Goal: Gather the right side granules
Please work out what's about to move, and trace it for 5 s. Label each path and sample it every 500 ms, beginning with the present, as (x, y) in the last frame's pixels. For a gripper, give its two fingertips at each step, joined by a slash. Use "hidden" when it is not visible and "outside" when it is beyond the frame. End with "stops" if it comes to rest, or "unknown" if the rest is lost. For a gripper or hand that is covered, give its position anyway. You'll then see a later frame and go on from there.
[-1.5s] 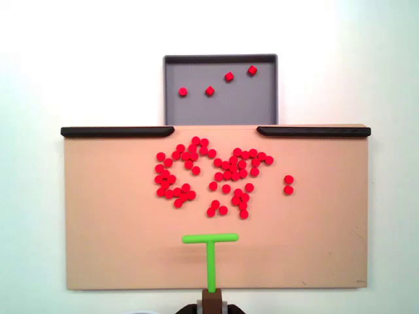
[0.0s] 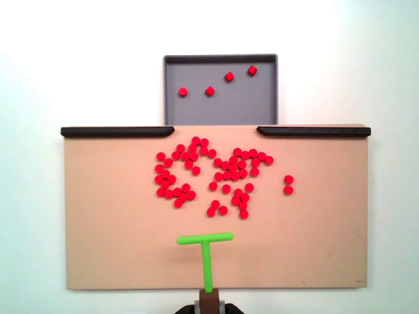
green T-shaped pusher with brown handle: (207, 272) (207, 272) (207, 272) (209, 272) (221, 273) (264, 280) (295, 270) (326, 259) (345, 238) (341, 220) (334, 211)
black robot gripper: (196, 305)/(223, 305) (196, 305)/(223, 305) (196, 305)/(223, 305) (200, 306)/(228, 304) (216, 308)/(243, 304) (271, 313)/(296, 309) (308, 300)/(327, 287) (344, 286)/(359, 265) (364, 262)/(376, 239) (361, 243)/(372, 220) (354, 234)/(364, 210)

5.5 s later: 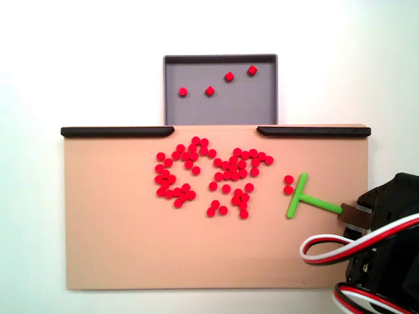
green T-shaped pusher with brown handle: (330, 204) (314, 197) (297, 193) (291, 191) (296, 194) (301, 196) (277, 219) (246, 246) (215, 274) (211, 280) (215, 280)
red granule: (289, 179) (277, 176) (259, 173) (251, 172) (248, 172) stops
red granule: (288, 190) (275, 186) (257, 182) (249, 180) (246, 180) (243, 180) stops
red granule: (255, 172) (254, 172) (252, 171) (247, 166) (246, 165) stops
red granule: (249, 188) (249, 188) (249, 188) (247, 188) (244, 188) (241, 188) stops
black robot gripper: (350, 226)/(359, 203) (335, 218)/(343, 193) (317, 211)/(324, 187) (311, 210)/(318, 186) (316, 212)/(323, 188) (320, 215)/(328, 191) (289, 241)/(301, 223) (248, 274)/(266, 264) (207, 307)/(231, 304) (199, 313)/(225, 313) (201, 313)/(227, 313)

